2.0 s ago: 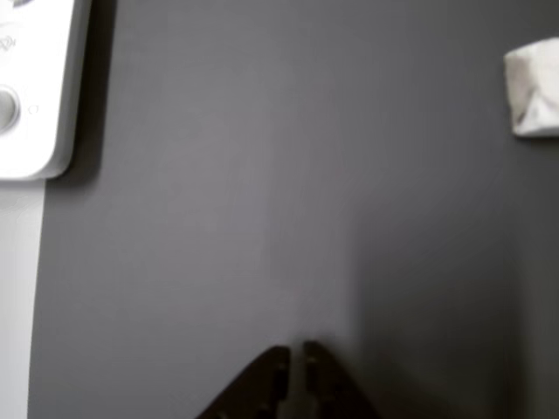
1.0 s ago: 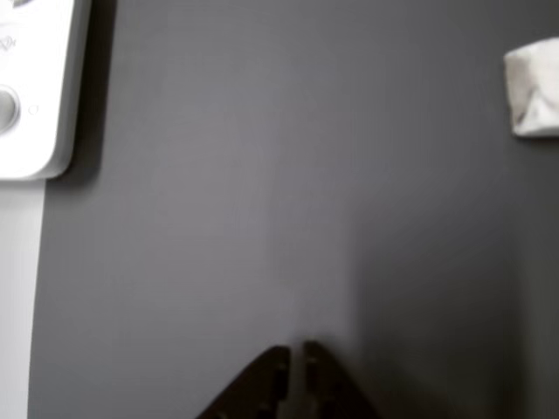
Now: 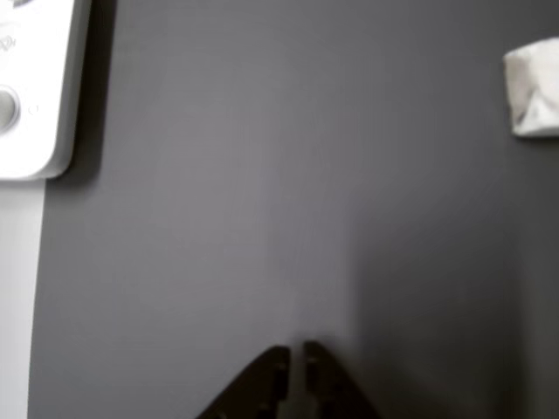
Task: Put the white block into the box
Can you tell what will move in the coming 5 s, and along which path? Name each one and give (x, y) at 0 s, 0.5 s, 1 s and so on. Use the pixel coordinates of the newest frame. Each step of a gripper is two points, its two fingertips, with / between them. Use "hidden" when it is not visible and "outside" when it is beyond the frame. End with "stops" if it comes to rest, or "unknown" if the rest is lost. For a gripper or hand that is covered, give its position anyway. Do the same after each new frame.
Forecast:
white block: (535, 88) (530, 72) (517, 31) (438, 38) (367, 58) (341, 133) (314, 209) (304, 239) (297, 257) (290, 276) (286, 278)

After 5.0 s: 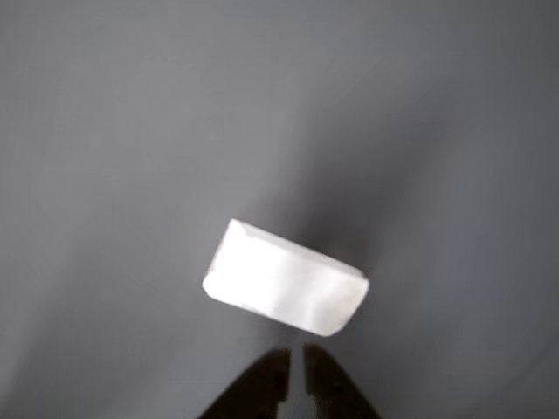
white block: (286, 278) (314, 281) (301, 274) (288, 268) (276, 265) (261, 264) (245, 274) (223, 298) (222, 320) (227, 336) (216, 335)
black gripper: (283, 351)/(310, 347) (283, 351)/(310, 347) (283, 351)/(310, 347) (278, 350)/(310, 346) (252, 347)/(309, 345) (101, 357)/(309, 344) (66, 361)/(310, 343) stops

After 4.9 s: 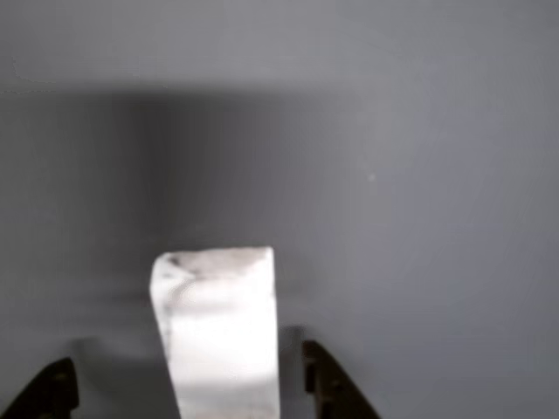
white block: (218, 337) (210, 332) (215, 340) (222, 344) (240, 338) (246, 337) (247, 336) (249, 335) (255, 334) stops
black gripper: (66, 361)/(309, 343) (80, 356)/(309, 343) (100, 351)/(309, 343) (144, 342)/(307, 341) (178, 340)/(312, 341) (188, 340)/(313, 341) (189, 340)/(314, 342) (191, 340)/(315, 342) (197, 340)/(317, 342) stops

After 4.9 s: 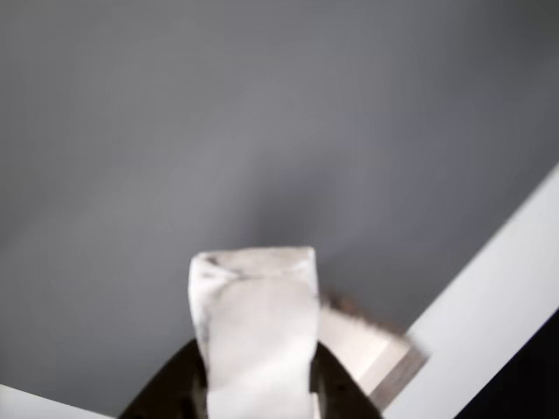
white block: (256, 334) (256, 334) (256, 334) (256, 334) (256, 334) (256, 334) (243, 337) (279, 308) (314, 279) (350, 250) (449, 282)
black gripper: (197, 340)/(317, 342) (197, 340)/(317, 342) (197, 340)/(317, 342) (197, 340)/(317, 342) (197, 340)/(317, 342) (197, 340)/(317, 342) (179, 340)/(310, 342) (197, 340)/(310, 342) (214, 340)/(309, 343) (231, 340)/(309, 343) (275, 348)/(310, 344)

